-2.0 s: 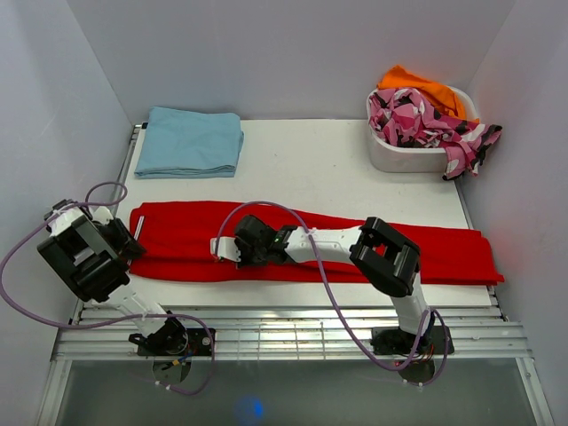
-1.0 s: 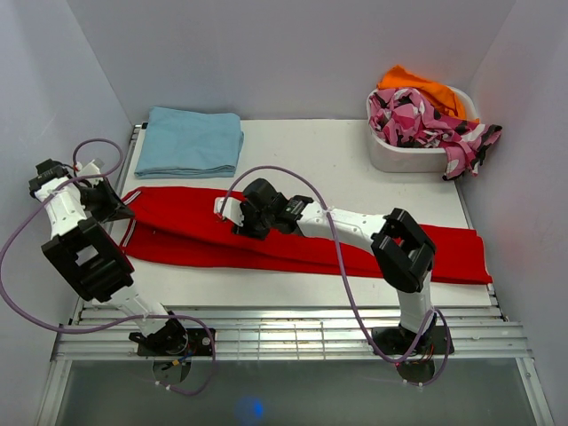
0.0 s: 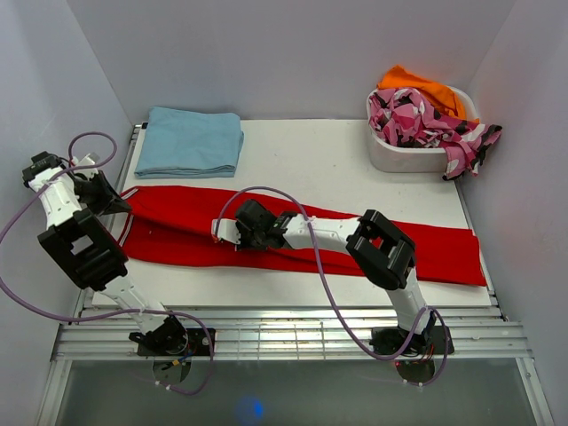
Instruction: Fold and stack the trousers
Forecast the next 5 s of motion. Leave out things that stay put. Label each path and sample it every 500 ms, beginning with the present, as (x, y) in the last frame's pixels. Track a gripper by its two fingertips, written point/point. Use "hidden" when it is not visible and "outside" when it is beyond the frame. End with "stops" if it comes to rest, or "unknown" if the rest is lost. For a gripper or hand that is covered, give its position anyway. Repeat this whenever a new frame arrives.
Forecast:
red trousers: (288, 238) (283, 238) (283, 240) (282, 242) (278, 242) (277, 242) (277, 243) (275, 240) (266, 238) stops
robot's left gripper: (131, 208)/(131, 208) (120, 206)/(120, 206) (143, 273)/(143, 273) (121, 243)/(121, 243) (123, 258)/(123, 258) (122, 254)/(122, 254) (137, 283)/(137, 283) (124, 272)/(124, 272) (107, 238)/(127, 238) (191, 205)/(207, 219) (196, 205)/(213, 217)
robot's right gripper: (251, 240)/(251, 240) (246, 223)/(246, 223) (255, 258)/(255, 258) (250, 258)/(250, 255) (251, 256)/(251, 256) (251, 255)/(251, 255) (252, 253)/(252, 253) (281, 263)/(281, 247) (360, 242)/(364, 231) (440, 246)/(451, 242) (458, 276)/(468, 277)

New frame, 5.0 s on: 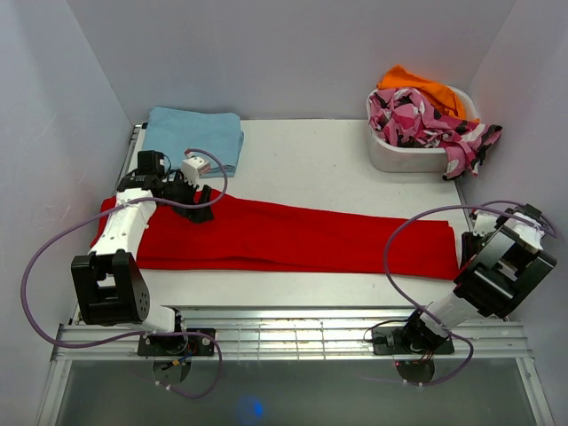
robot's left gripper: (197, 206)/(213, 217) (196, 209)/(213, 220) (196, 210)/(213, 221) (195, 220)/(212, 230) (192, 235)/(204, 241) (190, 235)/(202, 241) (190, 235)/(202, 241) (190, 235)/(201, 241) (190, 235)/(201, 240) (191, 226)/(204, 238) (182, 240)/(189, 254)
robot's right gripper: (460, 274)/(470, 275) (447, 276)/(457, 280) (449, 278)/(458, 282) (458, 274)/(458, 274) (464, 277)/(468, 277) (468, 247)/(479, 248) (452, 238)/(462, 239) (458, 229)/(458, 229) (454, 223)/(454, 223) (450, 224)/(455, 224) (393, 200)/(405, 190)

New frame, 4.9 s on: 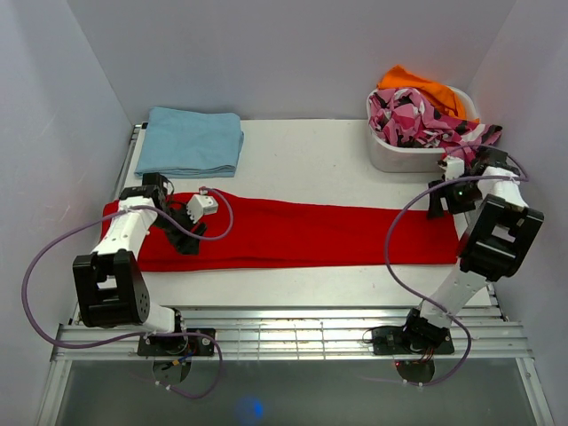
red trousers: (266, 234) (269, 234) (277, 231) (300, 227) (302, 227) (303, 227) (303, 227) (302, 226) (299, 228) (296, 234) (291, 236)
robot's left gripper: (190, 239)/(198, 253) (156, 242)/(163, 256) (174, 245)/(179, 257) (192, 230)/(197, 243) (180, 236)/(184, 250) (174, 238)/(178, 254) (172, 243)/(176, 259) (174, 249)/(174, 249) (157, 221)/(157, 221) (169, 276)/(169, 276) (159, 265)/(159, 265)
robot's right gripper: (426, 217)/(445, 213) (312, 235)/(315, 225) (334, 236)/(337, 231) (355, 235)/(358, 230) (296, 249)/(296, 243) (290, 251)/(291, 244) (290, 250)/(290, 246) (290, 246)/(290, 246) (280, 233)/(280, 233) (280, 260)/(280, 260) (278, 266)/(278, 259)

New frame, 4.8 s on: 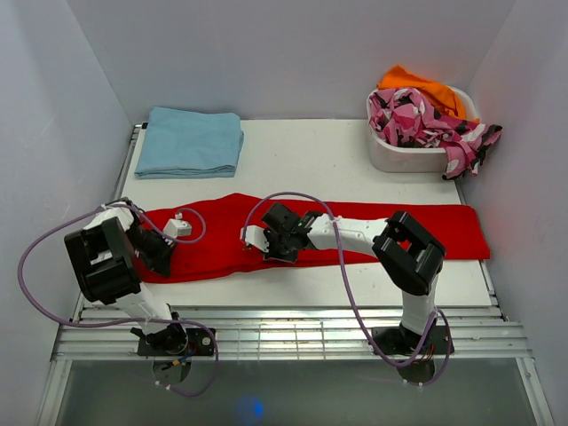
red trousers: (295, 235) (285, 239) (285, 239) (289, 243) (292, 252) (291, 252) (291, 252) (291, 252) (291, 252) (290, 252) (293, 248)
robot's left gripper: (168, 275)/(168, 275) (150, 261)/(150, 261) (142, 187)/(157, 203) (205, 187)/(214, 194) (212, 213)/(212, 213) (209, 228)/(209, 228) (208, 224)/(208, 224) (208, 226)/(208, 226) (208, 225)/(208, 225) (207, 222)/(208, 224) (205, 240)/(206, 248)
robot's right gripper: (280, 260)/(280, 260) (279, 273)/(280, 254) (319, 238)/(326, 227) (287, 207)/(292, 199) (260, 202)/(265, 196) (232, 220)/(239, 209) (220, 227)/(227, 215) (220, 228)/(225, 218) (219, 206)/(224, 196) (215, 216)/(215, 216) (221, 202)/(221, 202)

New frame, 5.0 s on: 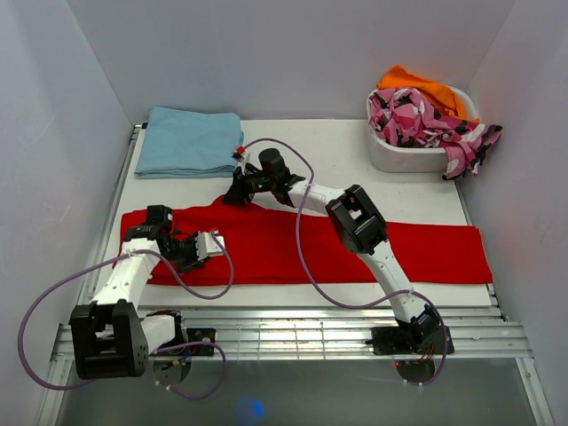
robot's left gripper: (204, 259)/(205, 266) (200, 276)/(200, 282) (197, 267)/(198, 272) (197, 276)/(197, 279) (196, 285)/(196, 287) (198, 259)/(198, 273) (201, 261)/(201, 275) (202, 261)/(201, 279) (203, 263)/(203, 272) (202, 271)/(202, 271) (198, 276)/(198, 276)

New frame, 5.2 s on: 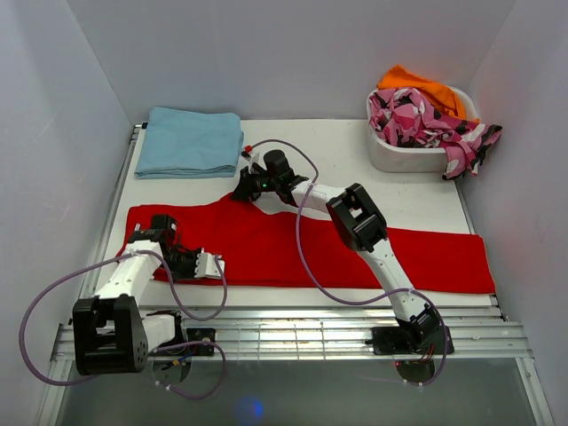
red trousers: (296, 251) (296, 252) (296, 252) (295, 252) (295, 252) (294, 252) (291, 250) (280, 244) (272, 238) stops
robot's left gripper: (198, 277)/(198, 277) (196, 275)/(196, 276) (196, 273)/(196, 273) (194, 276)/(194, 276) (196, 271)/(195, 285) (187, 217)/(202, 238) (170, 225)/(193, 219) (156, 228)/(177, 217) (153, 230)/(175, 220) (156, 230)/(179, 223) (161, 227)/(185, 222)
robot's right gripper: (232, 197)/(232, 197) (232, 196)/(232, 196) (233, 195)/(233, 195) (234, 196)/(234, 196) (233, 195)/(242, 188) (273, 168)/(285, 152) (357, 250)/(373, 242) (346, 226)/(361, 219) (445, 220)/(468, 221) (445, 243)/(469, 243) (443, 242)/(444, 242)

